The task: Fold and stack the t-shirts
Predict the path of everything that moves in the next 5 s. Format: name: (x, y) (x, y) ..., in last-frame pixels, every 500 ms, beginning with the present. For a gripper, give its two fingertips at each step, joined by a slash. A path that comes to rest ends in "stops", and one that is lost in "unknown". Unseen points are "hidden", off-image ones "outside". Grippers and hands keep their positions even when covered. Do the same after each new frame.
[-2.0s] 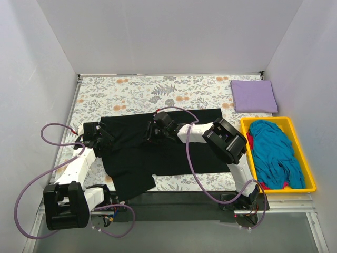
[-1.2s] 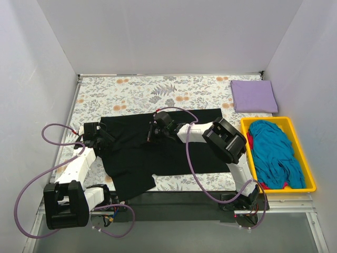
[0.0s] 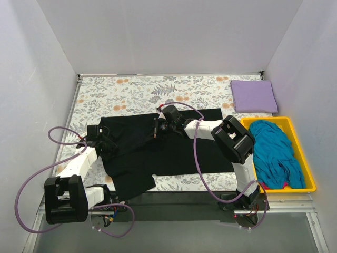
robot's left gripper: (114, 155)/(118, 150) (117, 152)/(117, 152) (118, 155)/(119, 154) (121, 158)/(122, 156) (114, 155)/(120, 146) (103, 133)/(109, 125) (103, 131)/(104, 129) (101, 123)/(104, 119) (99, 120)/(103, 114) (114, 130)/(118, 126) (112, 130)/(115, 125)
robot's right gripper: (145, 141)/(145, 141) (146, 141)/(146, 141) (149, 142)/(149, 142) (150, 143)/(150, 143) (152, 140)/(157, 140) (193, 107)/(198, 108) (203, 110)/(207, 112) (205, 107)/(209, 108) (209, 106)/(212, 107) (212, 116)/(216, 118) (218, 117)/(222, 119)

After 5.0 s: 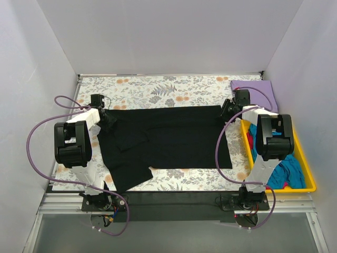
black t-shirt: (159, 142) (155, 142) (155, 142) (158, 133) (158, 132) (158, 132) (158, 132) (158, 132) (158, 132) (158, 132) (158, 129)
robot's left gripper: (112, 130)/(115, 125) (108, 129)/(113, 122) (104, 116)/(108, 112) (106, 109)/(110, 105) (98, 108)/(107, 98) (101, 154)/(109, 145) (105, 155)/(110, 149) (105, 152)/(106, 151) (105, 152)/(106, 151) (105, 151)/(106, 150) (103, 138)/(103, 137)
robot's right gripper: (217, 117)/(221, 119) (215, 108)/(219, 109) (209, 109)/(213, 110) (212, 99)/(216, 100) (214, 98)/(222, 100) (206, 138)/(217, 137) (212, 149)/(223, 148) (222, 149)/(232, 150) (224, 152)/(231, 153) (228, 152)/(228, 152) (228, 138)/(228, 138)

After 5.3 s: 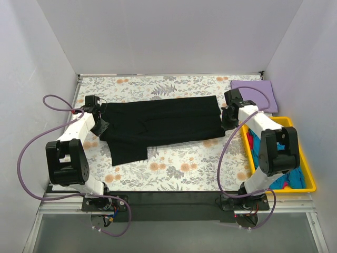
robot's left gripper: (103, 135)/(104, 134) (103, 129)/(104, 128) (102, 130)/(103, 129) (103, 131)/(104, 130) (103, 131)/(104, 130) (102, 124)/(103, 123) (103, 126)/(105, 125) (96, 121)/(107, 110) (107, 153)/(119, 142) (112, 157)/(122, 147) (113, 154)/(121, 146)
robot's right gripper: (225, 130)/(225, 130) (223, 123)/(223, 123) (222, 121)/(222, 121) (221, 122)/(221, 122) (221, 122)/(221, 122) (221, 122)/(221, 122) (221, 122)/(221, 122) (213, 111)/(221, 112) (172, 131)/(178, 130) (149, 146)/(155, 145) (144, 142)/(150, 142)

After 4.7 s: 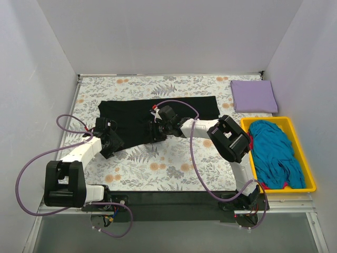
robot's left gripper: (113, 154)/(122, 146) (113, 152)/(120, 145) (116, 146)/(117, 145) (117, 117)/(118, 117) (121, 104)/(122, 104) (119, 101)/(123, 99) (109, 106)/(118, 98) (102, 131)/(105, 127) (95, 140)/(98, 135) (91, 129)/(97, 120) (100, 129)/(107, 120)
robot's right gripper: (144, 143)/(150, 142) (143, 141)/(147, 140) (145, 141)/(145, 141) (143, 120)/(143, 120) (148, 112)/(148, 112) (147, 109)/(151, 110) (175, 104)/(182, 104) (203, 125)/(209, 127) (210, 131)/(217, 133) (210, 118)/(215, 120) (212, 115)/(217, 116)

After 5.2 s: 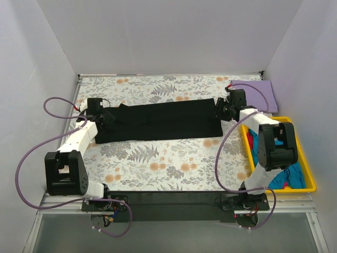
black t-shirt: (159, 122) (159, 122) (157, 127) (163, 129) (165, 131) (166, 133) (167, 135) (167, 135) (167, 135) (167, 135) (167, 138)
robot's left gripper: (105, 129)/(112, 121) (108, 137)/(115, 130) (107, 117)/(114, 110) (116, 103)/(128, 96) (128, 112)/(140, 105) (136, 113)/(148, 109) (151, 106)/(164, 105) (145, 88)/(162, 84) (136, 115)/(153, 114) (153, 120)/(167, 121) (151, 144)/(164, 144)
robot's right gripper: (211, 116)/(217, 118) (211, 133)/(217, 134) (194, 172)/(200, 170) (188, 154)/(196, 147) (191, 158)/(198, 152) (178, 178)/(183, 171) (166, 183)/(171, 175) (179, 120)/(187, 116) (184, 100)/(189, 101) (180, 102)/(184, 103) (178, 118)/(182, 119)

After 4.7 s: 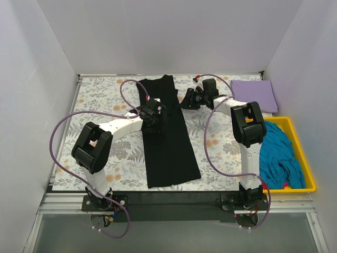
black t-shirt: (167, 135) (166, 141) (167, 145) stops
robot's left gripper: (152, 132)/(165, 132) (151, 148)/(164, 148) (152, 146)/(166, 147) (166, 124)/(175, 128) (171, 119)/(177, 123) (171, 121)/(177, 126) (173, 124)/(176, 125) (173, 123)/(174, 124) (169, 123)/(170, 123) (165, 117)/(166, 117) (167, 117)/(168, 117)
robot's right gripper: (178, 107)/(182, 108) (180, 123)/(184, 124) (186, 122)/(191, 123) (187, 102)/(191, 103) (184, 97)/(187, 99) (184, 100)/(186, 101) (184, 100)/(184, 100) (183, 99)/(183, 99) (179, 95)/(179, 95) (176, 90)/(176, 90) (174, 92)/(174, 92)

